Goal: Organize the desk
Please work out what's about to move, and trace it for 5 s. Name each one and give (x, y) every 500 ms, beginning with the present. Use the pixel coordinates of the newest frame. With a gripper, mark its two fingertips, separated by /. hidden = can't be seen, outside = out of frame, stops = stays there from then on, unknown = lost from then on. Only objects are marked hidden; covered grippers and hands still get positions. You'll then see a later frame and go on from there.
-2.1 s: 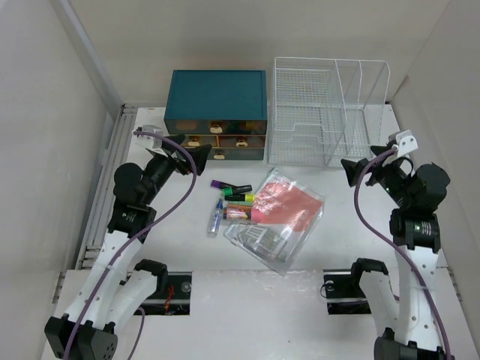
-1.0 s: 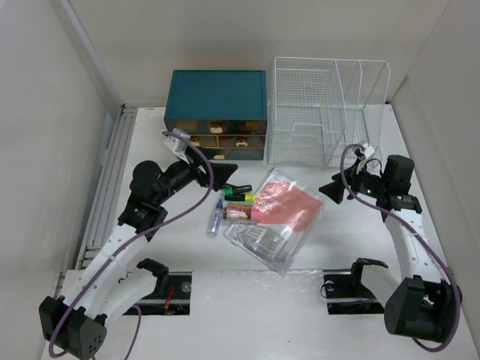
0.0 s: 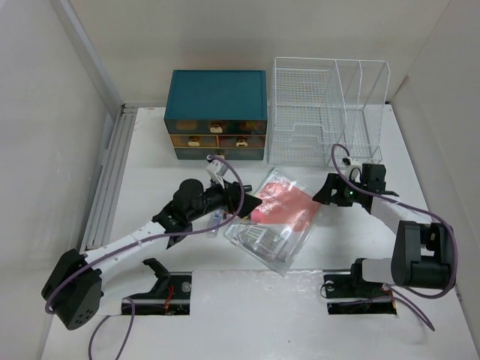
clear pouch with red booklet: (275, 220) (275, 220) (271, 221) (266, 223) (266, 223) (266, 223) (265, 223) (287, 206) (303, 179) (315, 165) (313, 146)
pen tube with pink cap: (243, 214) (243, 214) hidden hidden hidden hidden hidden (241, 214) (244, 225) (248, 234) (251, 241)
clear spray bottle with blue top: (215, 218) (215, 218) hidden (197, 214) hidden hidden hidden (196, 214) stops
robot's left gripper: (244, 189)/(261, 199) (267, 203)/(281, 217) (278, 209)/(290, 224) (271, 210)/(286, 222) (282, 210)/(294, 220) (289, 209)/(300, 219) (291, 208)/(303, 219) (284, 195)/(300, 209) (278, 168)/(297, 186) (235, 146)/(260, 160) (214, 151)/(241, 164)
robot's right gripper: (313, 197)/(327, 199) (310, 197)/(323, 200) (303, 201)/(312, 202) (303, 201)/(312, 203) (302, 201)/(312, 203) (297, 206)/(303, 207) (299, 208)/(299, 208) (318, 185)/(318, 185) (335, 171)/(335, 171) (341, 163)/(341, 163) (346, 147)/(346, 147)

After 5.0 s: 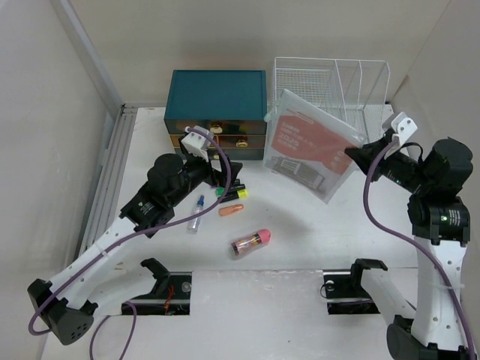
clear pouch with red booklet: (313, 146) (367, 101) (405, 70) (377, 83) (358, 75) (353, 85) (348, 95) (348, 98) stops
pen tube with pink cap: (251, 241) (256, 249) (259, 255) (257, 251) (260, 257) stops
robot's left gripper: (214, 151)/(241, 164) (206, 152)/(234, 164) (206, 152)/(234, 164) (207, 152)/(235, 165) (209, 153)/(237, 166) (210, 154)/(238, 166) (210, 154)/(237, 166) (208, 153)/(236, 165) (195, 150)/(222, 151) (205, 155)/(219, 153) (206, 144)/(221, 142)
robot's right gripper: (346, 147)/(346, 147) (395, 113)/(395, 113) (437, 90)/(437, 90) (401, 97)/(401, 97) (370, 91)/(370, 91) (363, 106)/(363, 106) (356, 113)/(359, 112) (352, 112)/(379, 108) (331, 125)/(336, 120) (306, 153)/(315, 145) (308, 153)/(316, 146)

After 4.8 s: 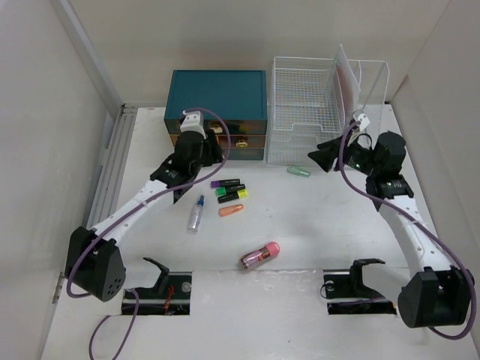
wide translucent drawer with gold knob: (215, 124) (215, 124) (215, 124) (215, 124) (215, 124) (215, 124) (215, 127) (215, 134) stops
robot's left gripper: (205, 150)/(219, 148) (209, 139)/(225, 137) (205, 134)/(222, 132) (206, 132)/(222, 130) (207, 129)/(223, 127) (211, 130)/(221, 128) (211, 133)/(221, 131) (210, 144)/(221, 142) (200, 152)/(225, 149) (189, 150)/(217, 149) (174, 154)/(203, 156)
robot's right gripper: (308, 152)/(316, 145) (308, 153)/(316, 146) (309, 152)/(317, 146) (309, 152)/(317, 146) (309, 152)/(317, 146) (309, 152)/(317, 146) (309, 152)/(317, 146) (309, 153)/(316, 147) (302, 161)/(310, 151) (294, 172)/(301, 157) (300, 175)/(303, 168)

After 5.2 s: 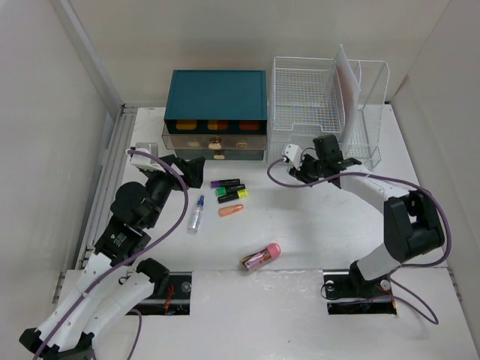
robot's right gripper: (297, 178)/(300, 170) (299, 181)/(304, 173) (300, 180)/(305, 174) (306, 168)/(306, 168) (307, 167)/(307, 167) (306, 168)/(306, 168) (304, 164)/(304, 164) (301, 166)/(301, 166) (300, 168)/(300, 168) stops

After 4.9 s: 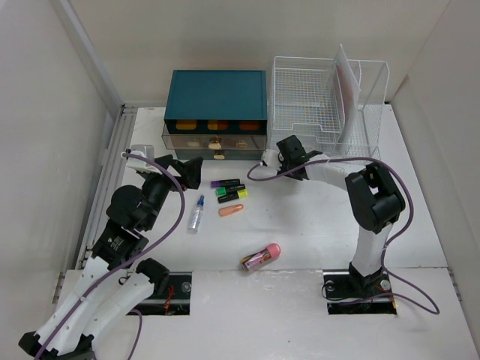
small translucent green cutter: hidden hidden hidden hidden hidden (299, 173) (297, 182) (296, 189) hidden hidden hidden
robot's right gripper: (299, 170)/(299, 170) (299, 172)/(299, 172) (298, 170)/(298, 170) (300, 165)/(300, 165) (302, 167)/(302, 167) (300, 168)/(300, 168) (297, 177)/(297, 177) (286, 184)/(286, 182) (301, 191)/(298, 180) (297, 195)/(292, 184) (296, 194)/(292, 186)

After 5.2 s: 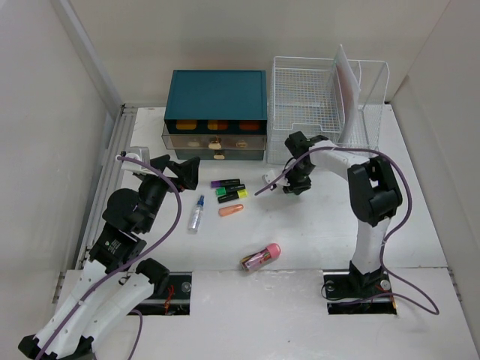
robot's right gripper: (296, 194)/(294, 190) (280, 186)/(278, 180) (252, 137)/(253, 129) (245, 127)/(248, 121) (244, 126)/(249, 115) (244, 143)/(245, 131) (241, 201)/(239, 197) (231, 213)/(230, 207) (232, 215)/(231, 207) (231, 214)/(230, 209) (225, 185)/(224, 178)

